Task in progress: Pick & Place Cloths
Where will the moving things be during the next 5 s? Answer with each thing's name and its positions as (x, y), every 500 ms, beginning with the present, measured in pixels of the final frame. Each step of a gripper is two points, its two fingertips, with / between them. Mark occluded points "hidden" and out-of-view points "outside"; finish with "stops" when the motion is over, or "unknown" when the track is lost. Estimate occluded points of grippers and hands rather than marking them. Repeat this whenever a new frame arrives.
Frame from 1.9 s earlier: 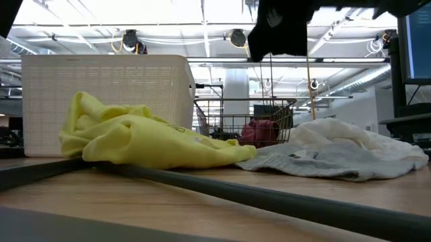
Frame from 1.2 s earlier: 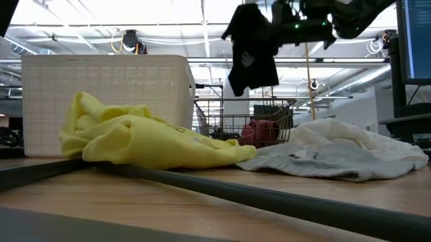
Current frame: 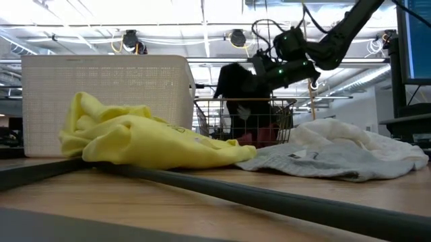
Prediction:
black cloth: (242, 102) (240, 110) (238, 118) (236, 126) stops
grey cloth: (328, 162) (328, 162) (328, 162) (328, 162) (328, 162) (328, 162) (325, 162) (334, 145) (363, 101) (391, 57) hidden
robot's right gripper: (232, 97)/(232, 97) (233, 105)/(235, 106) (248, 102)/(250, 104) (302, 58)/(286, 66) (357, 86)/(323, 92) (343, 129)/(307, 125) (329, 174)/(297, 165) (340, 199)/(322, 194) (388, 184)/(386, 184) (386, 2)/(386, 3) outside

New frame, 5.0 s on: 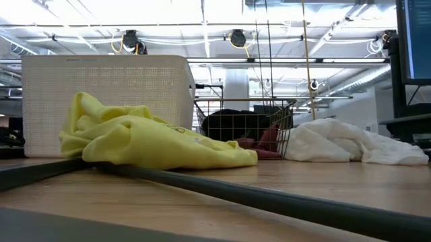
black cloth: (236, 126) (236, 126) (236, 126) (236, 126) (236, 127) (237, 133) stops
grey cloth: hidden hidden hidden (255, 31) (246, 92) (248, 114) (249, 119) stops
robot's right gripper: outside outside outside (251, 3)/(251, 3) (239, 77)/(239, 77) (239, 101)/(239, 101) (241, 111)/(241, 111) (242, 111)/(241, 111) (246, 65)/(248, 67) (294, 85)/(297, 84) (318, 99)/(325, 99)

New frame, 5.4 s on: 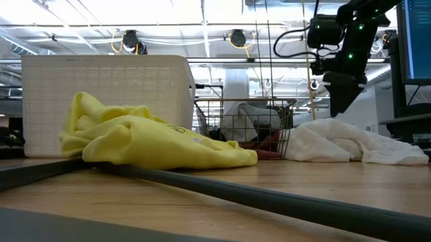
white cloth: (348, 143) (348, 143) (348, 143) (352, 143) (363, 142) (373, 142) (366, 128) (332, 96) (297, 42) (271, 8) (253, 5)
robot's right gripper: (332, 116)/(341, 112) (338, 124)/(349, 119) (339, 144)/(352, 138) (354, 170)/(373, 164) (365, 173)/(379, 168) (397, 164)/(399, 163) (397, 133)/(399, 132) (344, 86)/(346, 88) (313, 14)/(313, 16) outside outside

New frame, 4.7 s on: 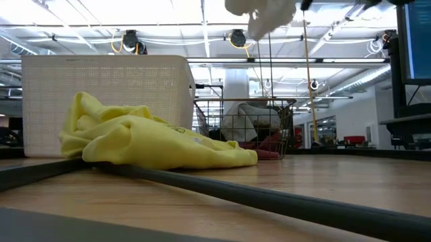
white cloth: (263, 3) (246, 6) (240, 5) (250, 3) (252, 3) (253, 3) (255, 2) (257, 2) (243, 3) (215, 7) (187, 10)
robot's right gripper: outside outside outside outside outside outside outside outside outside outside outside/(268, 1)

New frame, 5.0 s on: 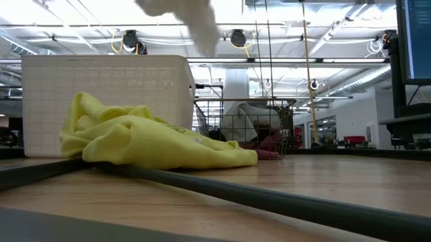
white cloth: (187, 10) (157, 20) (132, 35) (128, 70) hidden hidden hidden hidden hidden hidden hidden
robot's left gripper: outside outside (135, 19)/(138, 18) (139, 65)/(142, 63) (141, 101)/(144, 100) (141, 119)/(147, 117) (139, 119)/(157, 112) (153, 69)/(167, 53) (174, 4)/outside outside outside
robot's right gripper: outside/(268, 1) (269, 3)/(268, 8) (266, 6)/(266, 11) (266, 6)/(266, 11) (266, 7)/(266, 11) (266, 7)/(266, 11) (266, 7)/(266, 11) (268, 8)/(267, 13) outside outside (229, 37)/(217, 43)

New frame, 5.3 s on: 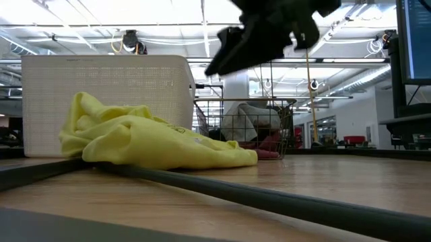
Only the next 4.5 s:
yellow cloth: (145, 138) (144, 138) (142, 139) (146, 139) (169, 140) (186, 139) (197, 129) (210, 112) (224, 94) (211, 72)
robot's right gripper: (216, 76)/(206, 78) (218, 148)/(208, 136) (228, 182)/(217, 170) (246, 187)/(245, 186) (254, 172)/(254, 172) (258, 138)/(258, 138) (252, 100)/(252, 100) (243, 29)/(243, 29) (240, 19)/(240, 19) outside

